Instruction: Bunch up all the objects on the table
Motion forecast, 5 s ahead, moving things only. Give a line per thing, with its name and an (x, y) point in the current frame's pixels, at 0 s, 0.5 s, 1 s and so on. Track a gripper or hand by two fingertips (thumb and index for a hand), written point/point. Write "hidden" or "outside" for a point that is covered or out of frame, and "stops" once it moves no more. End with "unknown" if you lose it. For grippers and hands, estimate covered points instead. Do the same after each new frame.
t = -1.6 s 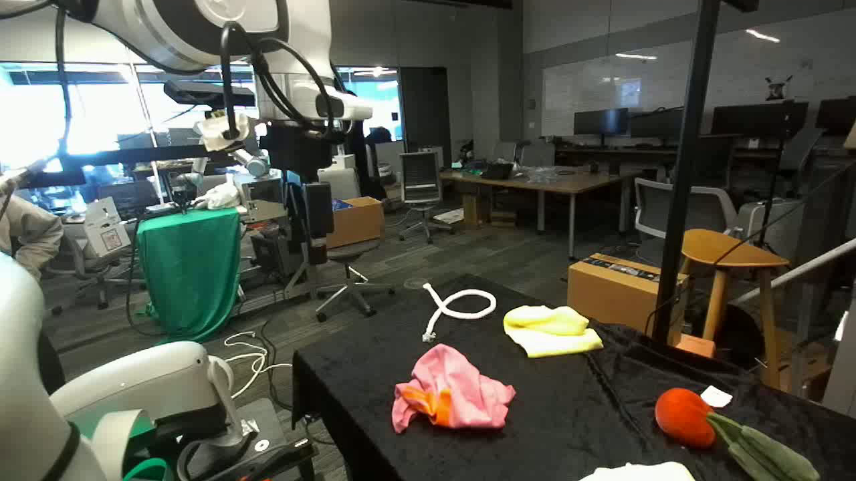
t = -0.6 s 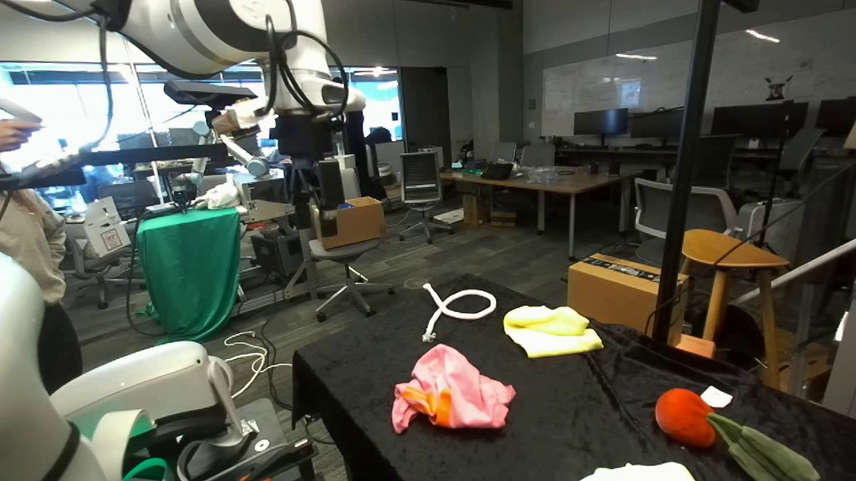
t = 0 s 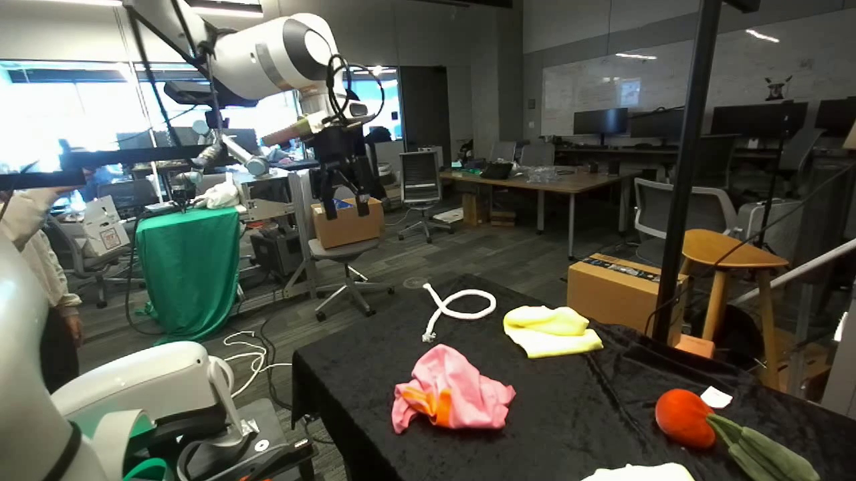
human hand on the left: (64, 184)/(75, 188) (82, 201)/(93, 203) (101, 218)/(111, 218) (115, 234)/(125, 232) (110, 251)/(119, 250) (104, 270)/(112, 270) (105, 277)/(113, 277) (112, 279)/(122, 277) (119, 279)/(130, 278) outside outside
human hand on the right: (71, 337)/(78, 345) (67, 333)/(73, 341) (62, 330)/(68, 337) (59, 327)/(64, 334) (59, 329)/(65, 336) (59, 330)/(66, 338) (58, 331)/(64, 338) (56, 331)/(62, 338) outside outside outside
gripper: (366, 214)/(336, 218) (392, 236)/(362, 238) (414, 259)/(384, 259) (426, 271)/(395, 271) (434, 282)/(402, 283) (444, 292)/(413, 292) (440, 296)/(409, 298) (443, 292)/(412, 294) (448, 293)/(418, 294) (446, 298)/(426, 298) (440, 296)/(436, 296)

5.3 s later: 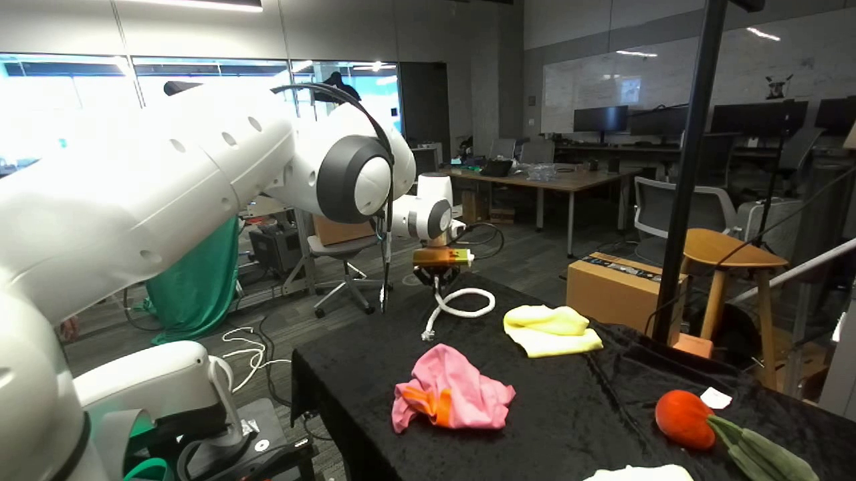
white rope: (457, 305) (457, 295) (458, 278) (466, 268) (453, 250) (450, 236) (447, 227) (425, 252) (408, 298) (399, 332) (416, 342)
human hand on the left: outside outside outside outside outside outside outside outside outside (56, 194)/(69, 197) (61, 214)/(72, 218)
human hand on the right: (63, 334)/(70, 341) (79, 334)/(89, 342) (86, 334)/(95, 342) (86, 338)/(96, 346) (87, 339)/(98, 349) (89, 342)/(100, 351) (87, 343)/(98, 353) (83, 345)/(94, 353) (80, 344)/(90, 353) stops
gripper: (440, 294)/(437, 294) (447, 264)/(444, 264) (460, 224)/(456, 224) (471, 194)/(468, 194) (477, 170)/(474, 169) (475, 156)/(474, 154) (469, 148)/(469, 144) (447, 168)/(448, 165) (400, 231)/(400, 229) (390, 251)/(389, 250) (419, 268)/(416, 268)

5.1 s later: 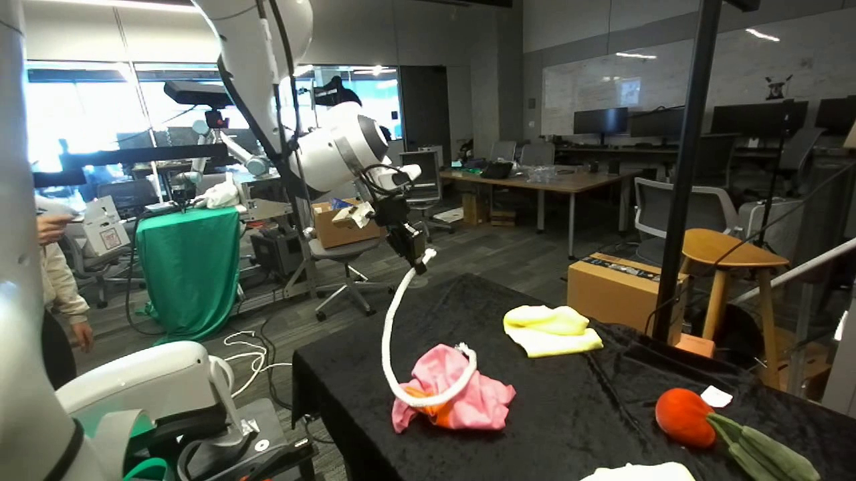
white rope: (419, 343) (428, 354) (435, 374) (434, 381) stops
human hand on the left: (62, 216)/(72, 220) outside outside outside outside outside (96, 262)/(119, 267) (105, 283)/(130, 291) (103, 306)/(131, 317) (99, 318)/(128, 327) (97, 323)/(120, 328)
human hand on the right: (76, 342)/(87, 351) (78, 342)/(88, 352) (79, 343)/(90, 353) (79, 343)/(90, 353) (85, 341)/(96, 350) (95, 337)/(105, 346) (104, 334)/(114, 342) (112, 331)/(122, 340) (117, 329)/(126, 337) stops
gripper: (423, 271)/(421, 270) (453, 292)/(450, 291) (475, 334)/(474, 333) (472, 363)/(471, 356) (477, 358)/(472, 339) (492, 328)/(483, 308) (499, 287)/(483, 273) (508, 284)/(491, 271) (523, 304)/(506, 290) (529, 320)/(511, 304) (532, 326)/(513, 309)

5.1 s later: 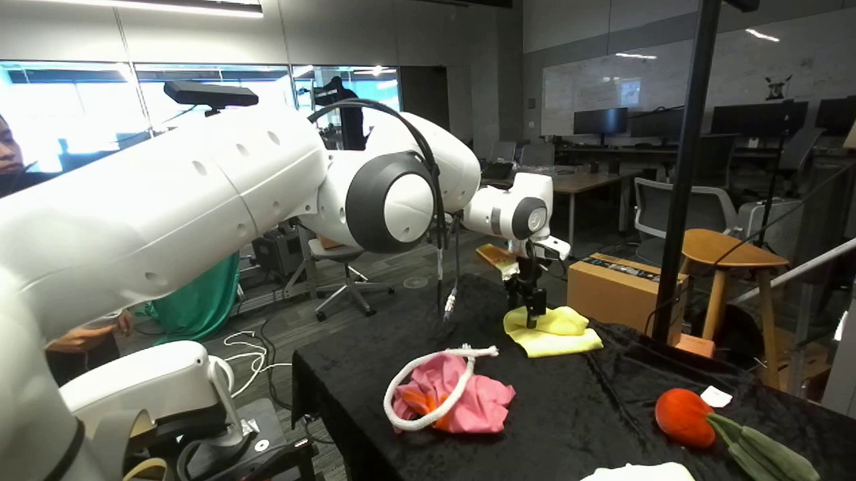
yellow cloth: (551, 330) (552, 331) (552, 331) (546, 322) (533, 304) (515, 303) (497, 302) (477, 307) (457, 324) (446, 338) (440, 354)
human hand on the right: (119, 327)/(128, 335) (120, 328)/(129, 336) (123, 329)/(132, 337) (127, 333)/(136, 342) (126, 340)/(136, 349) (117, 346)/(127, 354) (109, 351)/(119, 360) (104, 354)/(115, 362) (107, 352)/(118, 360) (109, 351)/(119, 359) (118, 348)/(128, 356)
gripper: (532, 327)/(514, 310) (530, 323)/(522, 315) (529, 320)/(528, 319) (520, 304)/(518, 303) (507, 269)/(505, 268) (495, 254)/(493, 253) (481, 253)/(479, 251) (451, 268)/(450, 266) (420, 302)/(418, 300) (405, 303)/(402, 301) (405, 305)/(387, 294)

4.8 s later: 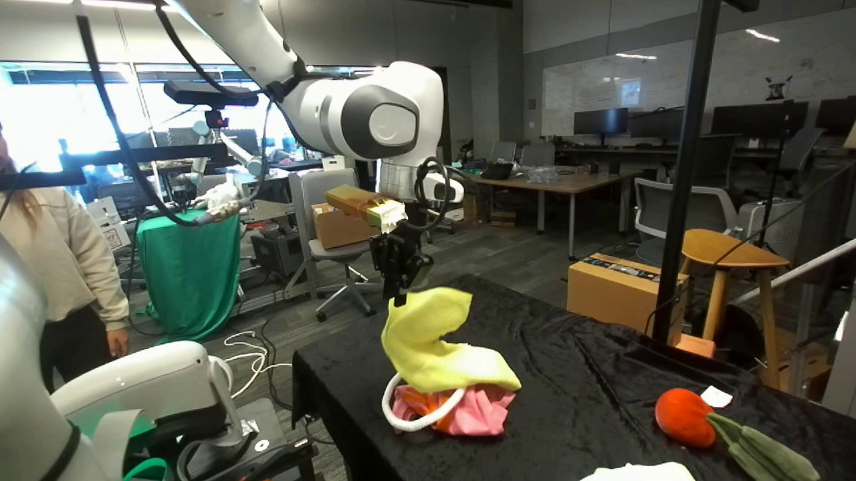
yellow cloth: (440, 346) (440, 365) (440, 377) stops
human hand on the right: (111, 350)/(122, 358) (128, 344)/(138, 352) (137, 342)/(147, 350) (134, 347)/(143, 353) (128, 351)/(139, 357) stops
gripper: (401, 305)/(391, 298) (414, 300)/(387, 283) (447, 285)/(421, 266) (513, 293)/(487, 270) (569, 324)/(540, 297) (608, 360)/(581, 328) (647, 387)/(628, 348) (652, 402)/(639, 364) (661, 414)/(653, 375) (667, 420)/(661, 382) (685, 429)/(678, 390)

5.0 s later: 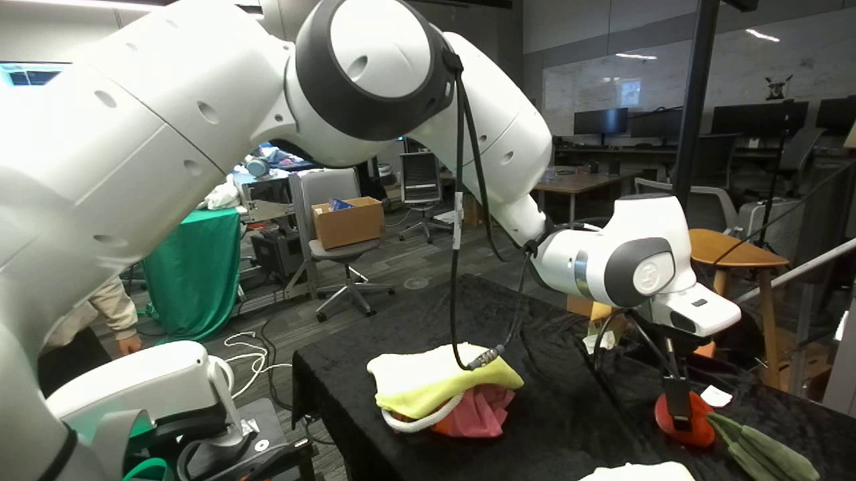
plush carrot with green leaves: (726, 433) (726, 433) (726, 432) (724, 429) (692, 408) (621, 366) (550, 323) (508, 330) (476, 329) (467, 329) (470, 334)
gripper: (685, 429)/(678, 390) (688, 431)/(681, 394) (686, 428)/(682, 406) (687, 419)/(685, 411) (665, 395)/(662, 388) (594, 335)/(590, 330) (535, 317)/(529, 313) (497, 323)/(490, 319) (473, 324)/(465, 321) (454, 316)/(447, 314) (462, 340)/(454, 337)

